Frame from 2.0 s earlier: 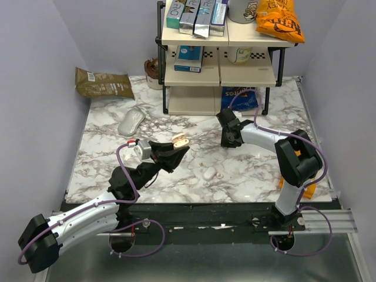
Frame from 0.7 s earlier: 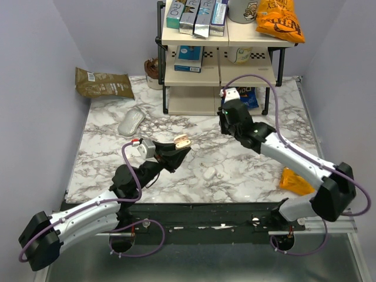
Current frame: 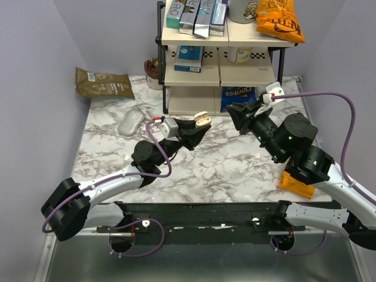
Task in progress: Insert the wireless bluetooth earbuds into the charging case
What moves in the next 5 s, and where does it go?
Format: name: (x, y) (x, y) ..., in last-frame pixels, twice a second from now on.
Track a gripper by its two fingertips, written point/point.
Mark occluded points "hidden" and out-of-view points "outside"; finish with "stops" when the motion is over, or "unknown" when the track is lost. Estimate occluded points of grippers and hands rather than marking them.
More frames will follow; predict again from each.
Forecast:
beige charging case: (203, 119) (212, 114) (215, 113) (215, 113) (216, 113) (217, 112) (218, 112) (219, 112) (218, 111) (214, 115) (204, 123)
beige earbud: (227, 106) (226, 105) (222, 105) hidden (223, 105) (224, 104) (224, 105) hidden hidden (210, 118) (201, 127)
robot's left gripper: (207, 120)/(211, 124) (217, 114)/(220, 119) (221, 113)/(223, 118) (221, 114)/(224, 119) (221, 115)/(224, 120) (222, 113)/(225, 118) (223, 113)/(226, 118) (223, 113)/(226, 118) (223, 113)/(226, 117) (223, 112)/(225, 116) (211, 122)/(214, 127)
robot's right gripper: (228, 105)/(231, 103) (224, 105)/(227, 103) (220, 104)/(223, 102) (218, 107)/(220, 105) (220, 104)/(223, 103) (222, 103)/(225, 102) (222, 104)/(225, 103) (223, 106)/(226, 104) (219, 109)/(227, 104) (218, 107)/(235, 98) (236, 108)/(255, 105)

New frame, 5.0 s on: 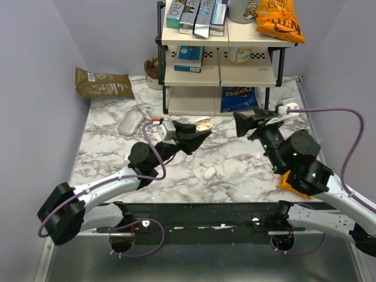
beige charging case: (203, 124) (170, 139) (163, 141) (162, 142) (163, 141) (164, 141) (170, 138) (187, 122) (200, 112) (210, 108) (213, 109)
beige earbud: (200, 127) (168, 143) (161, 145) (161, 145) (162, 145) (163, 144) (169, 142) (185, 126) (198, 116) (208, 112) (210, 112)
beige earbud: (201, 164) (201, 164) hidden hidden hidden hidden hidden (220, 112) (218, 109) (215, 105) (212, 107)
robot's left gripper: (208, 124)/(211, 129) (174, 141)/(178, 144) (168, 142)/(172, 145) (168, 142)/(172, 145) (169, 142)/(173, 145) (169, 142)/(173, 145) (175, 141)/(179, 144) (190, 121)/(195, 125) (210, 106)/(213, 111) (216, 108)/(219, 113) (219, 110)/(222, 115)
robot's right gripper: (233, 112)/(251, 107) (200, 157)/(212, 151) (195, 165)/(204, 157) (199, 163)/(206, 158) (200, 164)/(204, 161) (208, 155)/(209, 155) (209, 137)/(211, 137) (219, 113)/(221, 112) (221, 108)/(223, 107) (214, 106)/(215, 104) (211, 106)/(212, 104)

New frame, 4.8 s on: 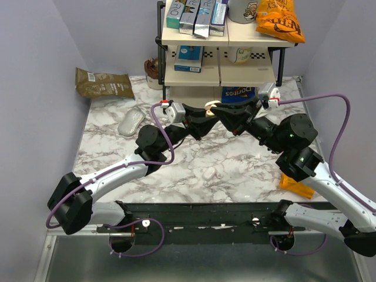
robot's right gripper: (212, 106)/(213, 104) (207, 109)/(209, 107) (207, 108)/(208, 106) (206, 109)/(210, 105) (208, 108)/(214, 103) (207, 110)/(213, 103) (205, 111)/(211, 104) (205, 110)/(213, 102) (216, 101)/(219, 99) (221, 111)/(221, 111) (213, 118)/(213, 118)

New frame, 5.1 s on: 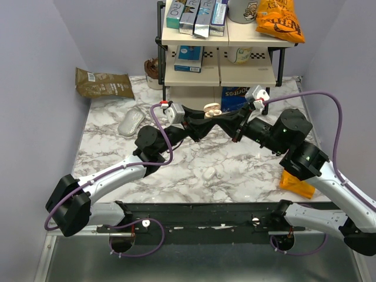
robot's right gripper: (212, 117)/(212, 117) (210, 115)/(210, 115) (211, 112)/(211, 112) (214, 110)/(219, 106) (215, 107)/(222, 102) (214, 108)/(221, 103) (213, 110)/(219, 106) (212, 110)/(216, 107) (214, 109)/(214, 109) (215, 106)/(215, 106) (218, 101)/(218, 101)

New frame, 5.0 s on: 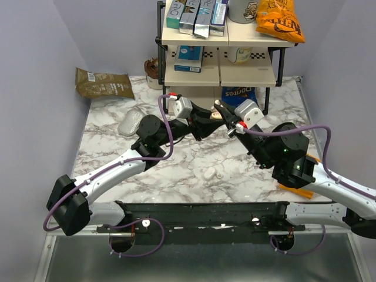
beige charging case: (218, 112) (218, 115) (219, 117) (219, 117) (219, 117) (219, 118) (219, 118) (219, 116) (218, 113) (204, 115) (187, 125)
beige earbud: (214, 115) (215, 118) (215, 119) (215, 119) (215, 120) (215, 120) (215, 120) (215, 119) (215, 116) (202, 117) (185, 128)
beige earbud: (220, 116) (220, 119) (220, 120) hidden hidden hidden (221, 120) (221, 119) (220, 116) (207, 117) (190, 127)
robot's left gripper: (224, 114)/(226, 119) (224, 119)/(226, 124) (223, 120)/(225, 125) (223, 120)/(225, 125) (223, 120)/(225, 125) (223, 120)/(225, 125) (223, 120)/(225, 125) (223, 120)/(225, 125) (222, 118)/(224, 123) (209, 115)/(212, 118) (188, 125)/(192, 127)
robot's right gripper: (217, 102)/(217, 102) (219, 108)/(219, 108) (219, 112)/(219, 112) (217, 113)/(217, 113) (216, 113)/(216, 113) (216, 114)/(216, 114) (213, 117)/(217, 113) (211, 119)/(220, 110) (211, 120)/(226, 107) (242, 101)/(262, 94) (253, 140)/(266, 144)

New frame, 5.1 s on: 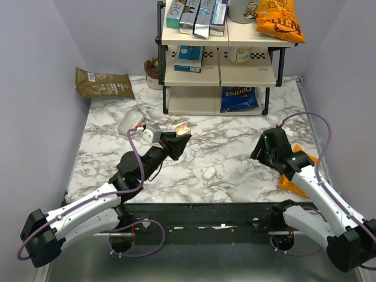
beige charging case: (183, 129) (176, 140) (174, 145) (177, 148) (178, 145) (179, 139) (182, 137) (185, 139) (188, 140) (192, 140) (195, 142)
beige earbud: (180, 132) (173, 143) (172, 147) (174, 150) (176, 147) (177, 140) (179, 139) (183, 141) (186, 142) (190, 142) (192, 143)
beige earbud: (186, 131) (179, 142) (177, 146) (180, 149) (181, 146) (182, 140) (185, 138) (188, 141) (191, 141) (195, 141) (198, 143)
robot's left gripper: (186, 130)/(190, 133) (181, 143)/(184, 145) (179, 149)/(183, 151) (182, 151)/(185, 153) (183, 150)/(187, 152) (183, 138)/(187, 140) (186, 142)/(190, 144) (189, 144)/(193, 145) (192, 144)/(195, 146) (195, 143)/(199, 145) (197, 144)/(201, 146)
robot's right gripper: (253, 153)/(266, 159) (270, 165)/(279, 175) (290, 164)/(298, 176) (303, 164)/(311, 176) (284, 156)/(293, 165) (279, 161)/(290, 170) (272, 177)/(282, 187) (279, 180)/(288, 192) (289, 183)/(295, 196) (289, 186)/(295, 197) (290, 190)/(294, 196)

